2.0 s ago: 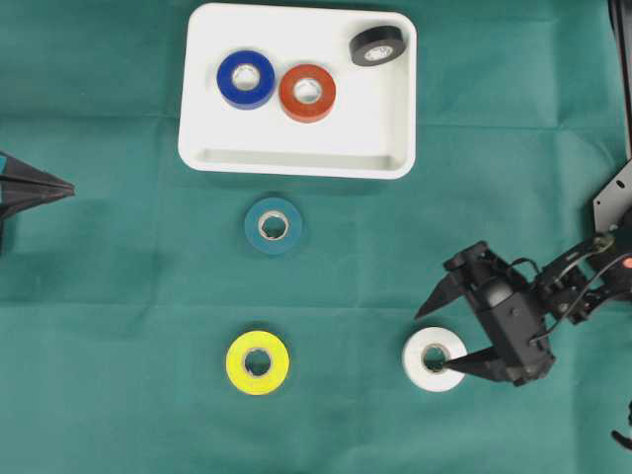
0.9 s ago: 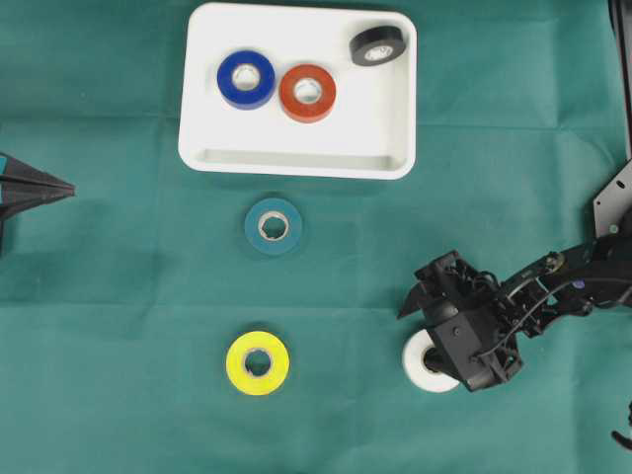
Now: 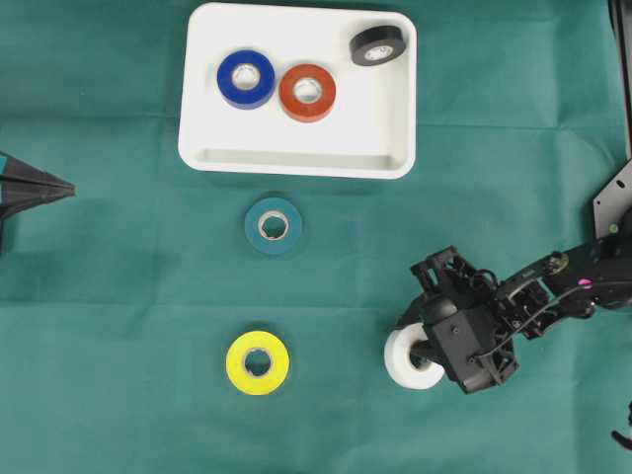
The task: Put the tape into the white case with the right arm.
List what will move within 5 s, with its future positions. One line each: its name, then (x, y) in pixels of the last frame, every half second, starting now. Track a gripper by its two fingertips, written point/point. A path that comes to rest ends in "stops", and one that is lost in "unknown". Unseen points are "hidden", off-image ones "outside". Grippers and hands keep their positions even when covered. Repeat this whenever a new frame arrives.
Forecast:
white tape roll: (416, 356) (415, 341) (377, 267) (374, 191) (376, 124) (376, 124) (357, 120) (357, 124) (357, 129) stops
robot's right gripper: (413, 343)/(410, 335) (414, 327)/(412, 319) (378, 247)/(378, 239) (378, 166)/(380, 158) (384, 107)/(387, 101) (384, 110)/(387, 103) (394, 131)/(405, 105) (453, 147)/(464, 121) (500, 158)/(510, 131) (504, 185)/(511, 157) (510, 253)/(507, 222)

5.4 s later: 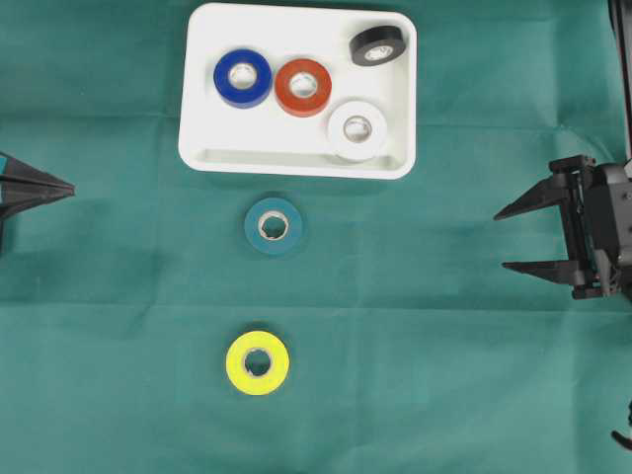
yellow tape roll: (258, 362) (258, 362) (258, 362) (258, 362) (258, 362) (258, 362) (257, 360) (248, 359) (244, 356) (241, 353) (238, 319)
robot's right gripper: (511, 259)/(507, 228) (499, 271)/(493, 240) (415, 306)/(407, 275) (320, 327)/(313, 296) (253, 362)/(245, 330) (251, 353)/(246, 322) (255, 344)/(251, 313) (241, 346)/(238, 318) (241, 347)/(240, 340) (239, 337)/(238, 330) (239, 311)/(239, 303)

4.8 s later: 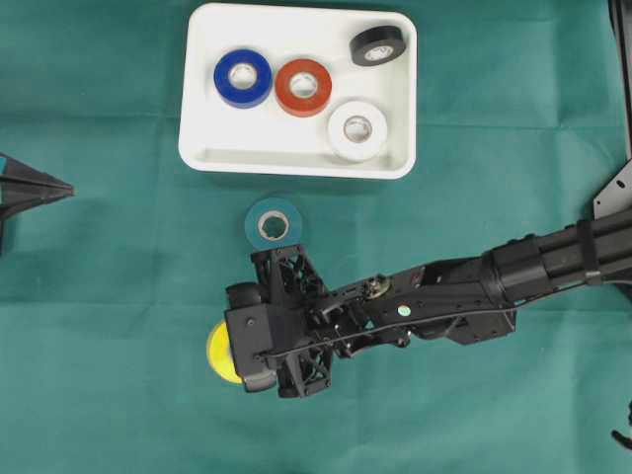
yellow tape roll: (239, 351) (237, 275) (235, 200) (233, 125) stops
robot's right gripper: (242, 329)/(241, 322) (232, 252)/(233, 245) (231, 156)/(233, 149) (243, 107)/(245, 100) (239, 118)/(249, 89) (264, 132)/(278, 94) (356, 159)/(367, 120) (424, 191)/(432, 151) (465, 201)/(472, 161) (485, 211)/(490, 172) (487, 218)/(490, 179)

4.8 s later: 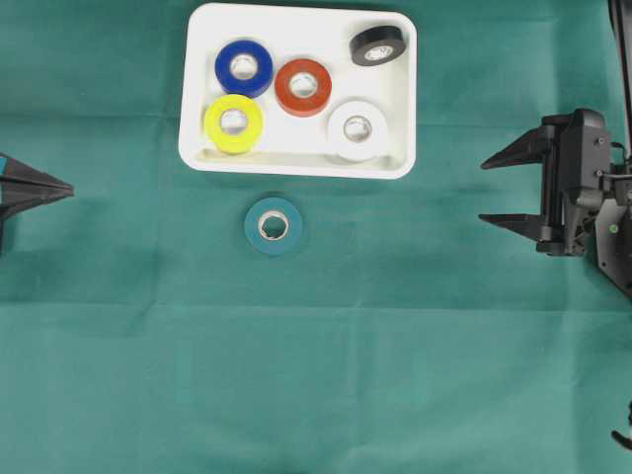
robot's right gripper: (488, 214)/(492, 174) (492, 246)/(490, 206) (485, 248)/(483, 210) (414, 246)/(412, 208) (330, 252)/(329, 214) (279, 261)/(278, 224) (285, 257)/(285, 221) (280, 259)/(281, 223) (275, 261)/(275, 226) (274, 243)/(274, 235) (266, 247)/(267, 240)

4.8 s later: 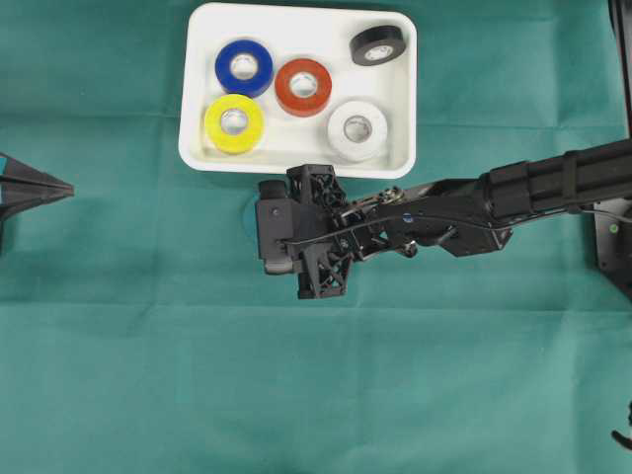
teal tape roll: (271, 218) (268, 212) (280, 173) (290, 121) (289, 123) (288, 127) (287, 132) stops
robot's right gripper: (273, 244)/(273, 237) (272, 239)/(273, 232) (280, 194)/(281, 187) (287, 143)/(289, 137) (283, 155)/(293, 123) (287, 167)/(304, 109) (359, 171)/(377, 110) (433, 179)/(450, 118) (512, 184)/(526, 128) (527, 186)/(540, 131) (524, 211)/(529, 154)

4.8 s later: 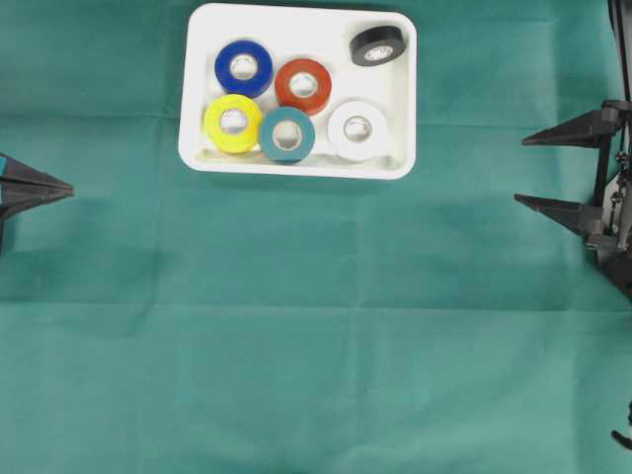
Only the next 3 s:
robot's right gripper: (523, 201)/(532, 145) (526, 231)/(525, 173) (526, 234)/(525, 175) (528, 237)/(527, 186) stops

